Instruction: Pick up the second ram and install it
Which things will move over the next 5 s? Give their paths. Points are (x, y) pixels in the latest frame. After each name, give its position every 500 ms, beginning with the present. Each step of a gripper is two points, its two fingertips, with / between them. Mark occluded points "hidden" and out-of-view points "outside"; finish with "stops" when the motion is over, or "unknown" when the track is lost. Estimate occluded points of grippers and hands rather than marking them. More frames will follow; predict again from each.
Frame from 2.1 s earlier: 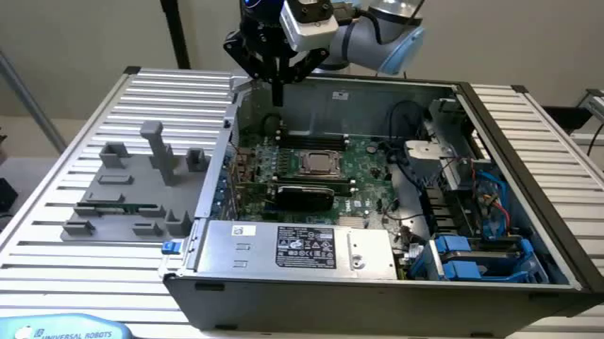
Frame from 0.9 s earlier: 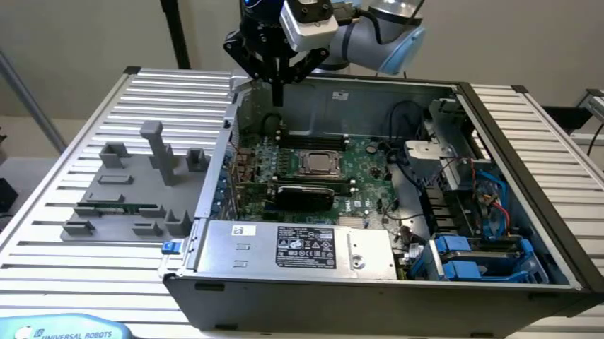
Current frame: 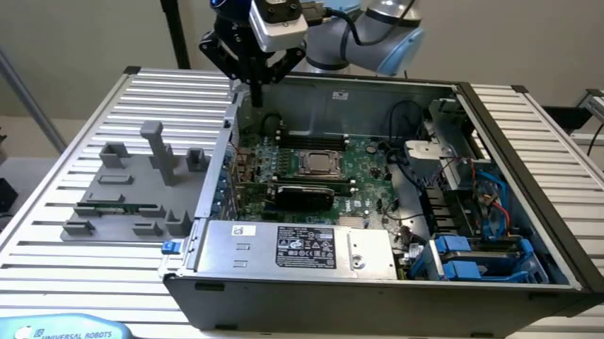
black two-finger gripper: (255, 106)/(260, 106) (238, 108)/(243, 108) (221, 109)/(226, 109) (204, 111)/(209, 110) (187, 112)/(192, 112) (170, 115)/(175, 114) (154, 117)/(159, 116) (138, 120)/(142, 119) (122, 122)/(126, 121) (107, 125)/(112, 124) (94, 128)/(99, 127)

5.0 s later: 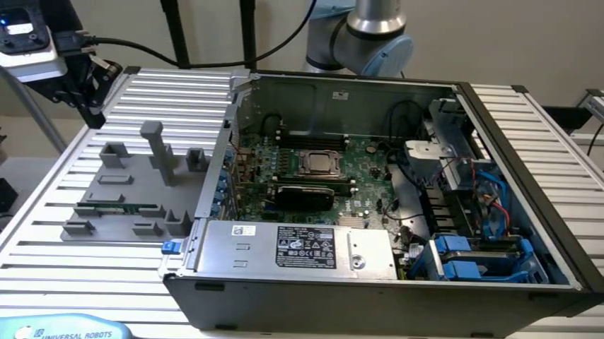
black two-finger gripper: (94, 128)/(99, 127) (92, 130)/(97, 129) (90, 133)/(95, 132) (88, 135)/(93, 134) (86, 137)/(90, 137) (85, 139)/(90, 138) (85, 140)/(90, 139) (86, 141)/(91, 141) (88, 143)/(92, 142) (89, 145)/(94, 144) (91, 147)/(95, 146)

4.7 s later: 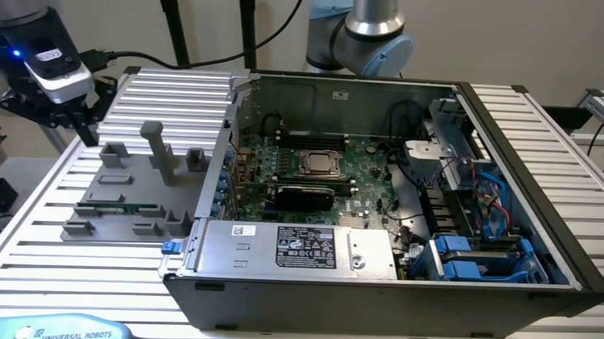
black two-finger gripper: (90, 146)/(94, 145) (91, 148)/(96, 147) (93, 149)/(98, 148) (95, 151)/(99, 150) (96, 153)/(100, 151) (97, 155)/(101, 153) (99, 157)/(103, 155) (100, 159)/(104, 157) (101, 160)/(105, 158) stops

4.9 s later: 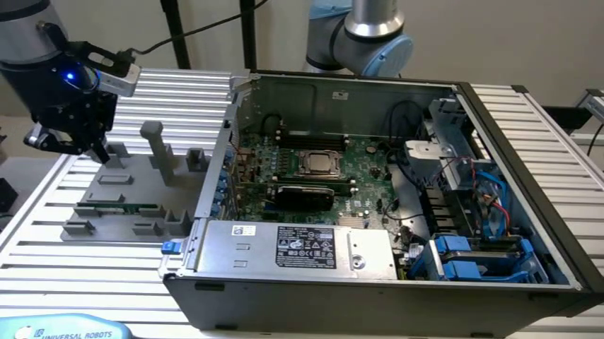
black two-finger gripper: (104, 163)/(107, 161) (105, 165)/(107, 162) (106, 167)/(108, 164) (107, 168)/(109, 166) (108, 170)/(109, 168) (109, 175)/(111, 171) (110, 180)/(113, 174) (111, 185)/(115, 177) (112, 190)/(117, 180) (114, 196)/(119, 183) (115, 201)/(121, 187)

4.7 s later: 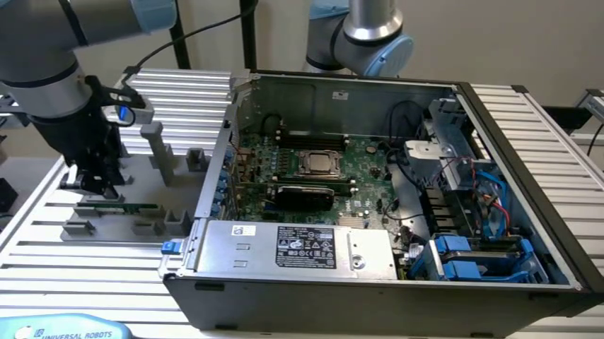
black two-finger gripper: (114, 198)/(120, 185) (116, 202)/(121, 189) (117, 207)/(123, 194) (119, 211)/(125, 197) (121, 214)/(127, 200) (122, 215)/(127, 202) (122, 215)/(127, 204) stops

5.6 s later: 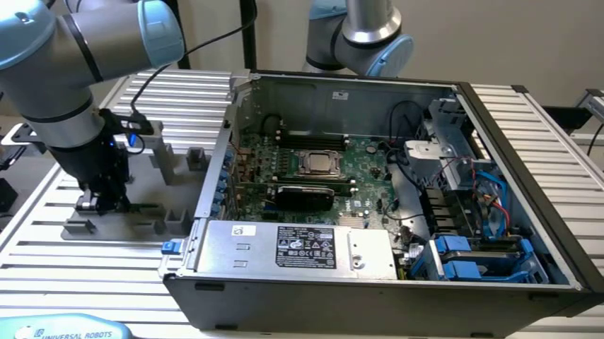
green RAM stick: (118, 208) (118, 208) (117, 207) (115, 202) (110, 194) (106, 185) (104, 175) (103, 165) (104, 154) (111, 142) (119, 133)
black two-finger gripper: (124, 210)/(125, 207) (124, 210)/(125, 207) (123, 209)/(124, 206) (120, 204)/(121, 201) (116, 196)/(117, 193) (113, 186)/(114, 184) (111, 177)/(112, 174) (111, 167)/(112, 164) (114, 157)/(115, 154) (122, 145)/(123, 142) (129, 136)/(130, 133)

